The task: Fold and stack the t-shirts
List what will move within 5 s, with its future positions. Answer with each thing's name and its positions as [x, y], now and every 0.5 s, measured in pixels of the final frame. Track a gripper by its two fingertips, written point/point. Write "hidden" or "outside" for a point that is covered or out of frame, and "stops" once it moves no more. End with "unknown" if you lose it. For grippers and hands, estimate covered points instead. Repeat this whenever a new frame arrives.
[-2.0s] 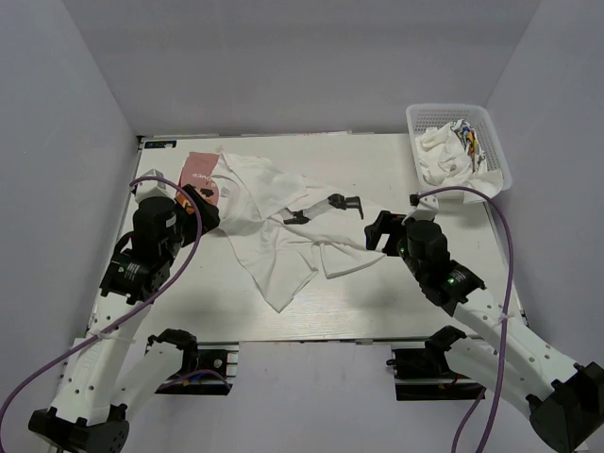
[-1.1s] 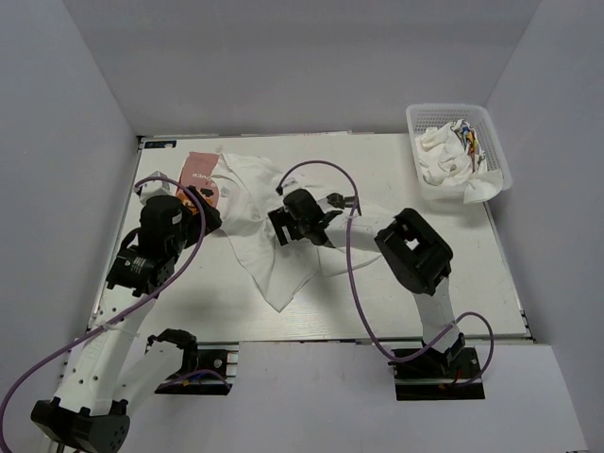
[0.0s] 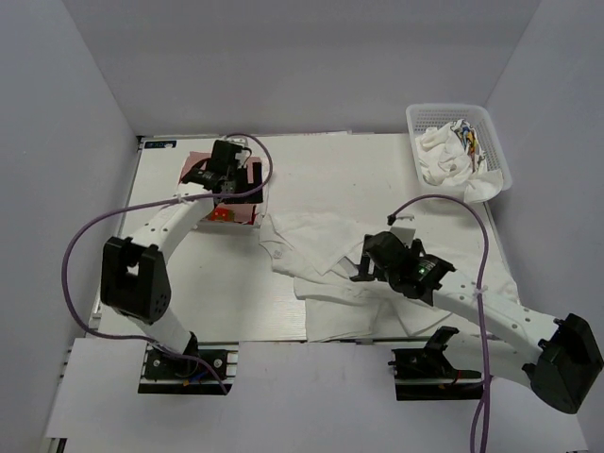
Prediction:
white t-shirt with black print: [373, 277] [373, 277] [373, 277] [373, 277] [373, 277] [373, 277] [373, 277] [357, 273] [314, 261] [307, 258] [308, 258]
stack of folded shirts with pink top: [222, 189] [221, 189] [201, 181] [188, 158] [187, 152] stops
robot's left gripper: [230, 198]/[259, 198] [236, 204]/[263, 209] [216, 201]/[243, 205] [200, 169]/[225, 169] [202, 160]/[226, 157] [213, 157]/[240, 151] [270, 222]/[295, 218] [276, 225]/[276, 225] [208, 235]/[208, 235] [211, 221]/[211, 221] [211, 217]/[211, 217]
robot's right gripper: [365, 263]/[397, 267] [351, 270]/[381, 269] [348, 271]/[377, 270] [343, 266]/[372, 264] [342, 265]/[370, 264] [338, 248]/[367, 247] [380, 248]/[410, 257] [390, 258]/[420, 265] [383, 260]/[414, 265] [382, 245]/[408, 252] [407, 236]/[431, 249]

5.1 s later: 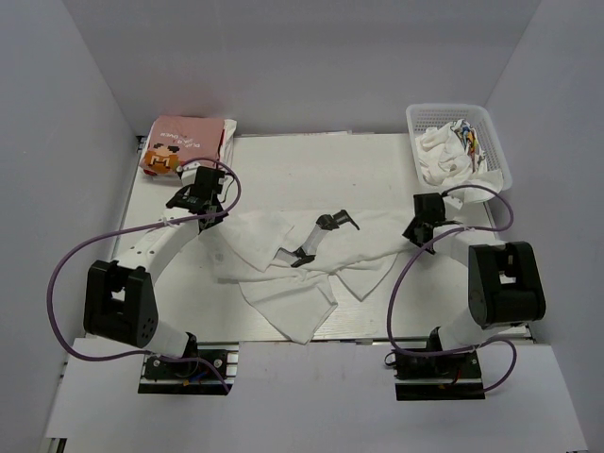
white t-shirt with black print: [309, 258] [309, 249] [301, 179] [289, 250] [304, 268] [304, 268] [304, 268] [304, 268] [305, 267] [312, 264] [308, 242]
robot's left gripper: [211, 218]/[211, 218] [208, 187]/[208, 187] [136, 148]/[136, 148] [192, 139]/[192, 139] [210, 205]/[237, 193] [238, 285]/[264, 274] [243, 341]/[268, 333] [259, 326]/[272, 323] [278, 304]/[278, 304] [278, 291]/[278, 291] [264, 214]/[264, 214]
robot's right gripper: [414, 236]/[427, 244] [434, 197]/[434, 197] [511, 162]/[511, 162] [434, 202]/[434, 202] [400, 245]/[426, 257] [410, 247]/[435, 262] [415, 251]/[440, 268] [418, 259]/[442, 277] [423, 268]/[445, 288] [431, 271]/[431, 271] [441, 225]/[441, 225]

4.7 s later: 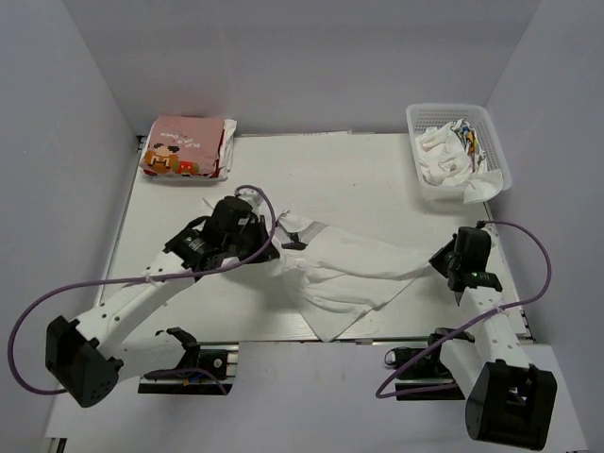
white t-shirt with black print: [316, 262] [300, 223] [273, 213] [285, 235] [302, 256] [316, 274] [313, 271] [307, 239] [304, 219] stops
robot's left gripper: [279, 255]/[279, 255] [232, 173]/[232, 173] [119, 133]/[119, 133] [113, 110]/[113, 110] [228, 169]/[257, 162] [224, 186]/[253, 177] [234, 222]/[261, 217] [245, 181]/[270, 177] [244, 166]/[269, 162] [222, 205]/[249, 196] [226, 315]/[251, 299]
robot's right gripper: [436, 257]/[436, 257] [458, 182]/[458, 182] [532, 145]/[532, 145] [526, 124]/[526, 124] [423, 185]/[428, 187] [395, 185]/[421, 191] [375, 232]/[402, 236] [364, 197]/[390, 201] [358, 183]/[383, 183] [373, 186]/[401, 189] [380, 213]/[408, 220]

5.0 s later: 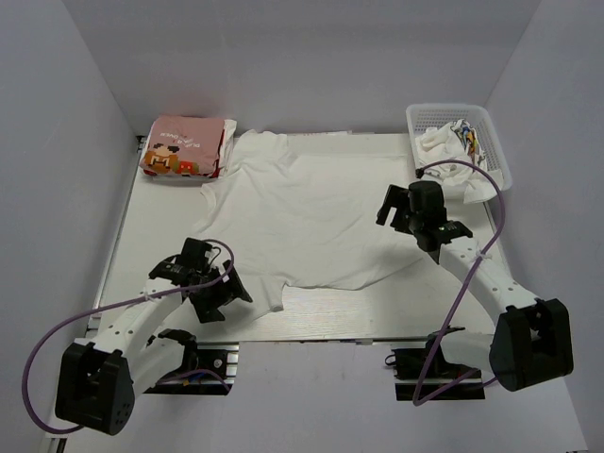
white t-shirt with black print: [304, 219] [304, 219] [304, 219] [304, 219] [304, 219] [304, 219] [305, 218] [306, 214] [307, 202] [307, 193] [307, 193]
robot's left gripper: [225, 318]/[251, 301] [222, 331]/[243, 314] [240, 317]/[240, 317] [242, 314]/[242, 314] [242, 314]/[242, 314] [239, 312]/[239, 312] [241, 299]/[241, 299] [253, 253]/[253, 253] [251, 202]/[251, 202] [241, 174]/[241, 174] [228, 174]/[252, 164]
robot's right gripper: [380, 213]/[408, 220] [380, 220]/[407, 228] [381, 241]/[404, 249] [390, 244]/[405, 250] [394, 242]/[402, 245] [406, 246]/[406, 246] [419, 276]/[419, 276] [414, 256]/[414, 256] [412, 220]/[412, 220] [421, 207]/[421, 207] [408, 202]/[429, 211]

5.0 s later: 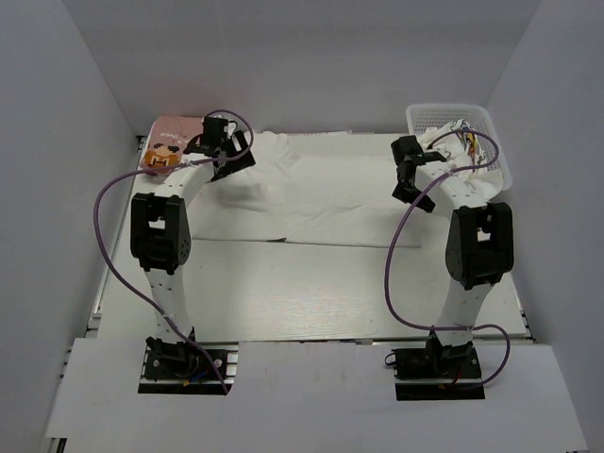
white t-shirt with black print: [307, 193] [307, 193] [301, 217] [286, 251] [283, 258] [288, 261] stops
robot's left gripper: [228, 174]/[252, 164] [231, 206]/[256, 196] [226, 242]/[250, 228] [218, 270]/[243, 253] [230, 251]/[257, 239] [235, 256]/[263, 247] [238, 257]/[261, 253] [243, 258]/[245, 257] [243, 255]/[243, 255] [231, 253]/[259, 246] [233, 261]/[249, 257]
robot's right gripper: [408, 202]/[429, 211] [377, 218]/[405, 226] [373, 245]/[400, 252] [355, 270]/[383, 274] [349, 268]/[375, 275] [371, 283]/[398, 297] [379, 277]/[407, 289] [379, 276]/[408, 288] [382, 277]/[411, 289] [383, 279]/[412, 291] [383, 283]/[413, 294]

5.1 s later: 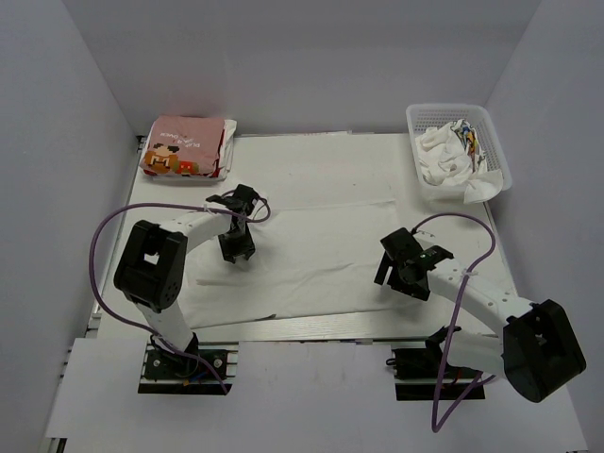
robot's left gripper: [234, 261]/[246, 258] [242, 254]/[242, 254] [253, 249]/[260, 249] [241, 207]/[270, 205] [233, 178]/[260, 174] [225, 179]/[245, 174] [238, 177]/[238, 177] [235, 176]/[235, 176] [234, 174]/[234, 174] [233, 189]/[233, 189] [233, 204]/[233, 204]
robot's right gripper: [383, 283]/[413, 293] [383, 284]/[413, 294] [376, 279]/[405, 288] [373, 263]/[401, 272] [372, 246]/[401, 256] [375, 256]/[405, 264] [378, 258]/[407, 266] [382, 215]/[410, 227] [379, 192]/[405, 201] [375, 189]/[399, 198] [379, 194]/[399, 202]

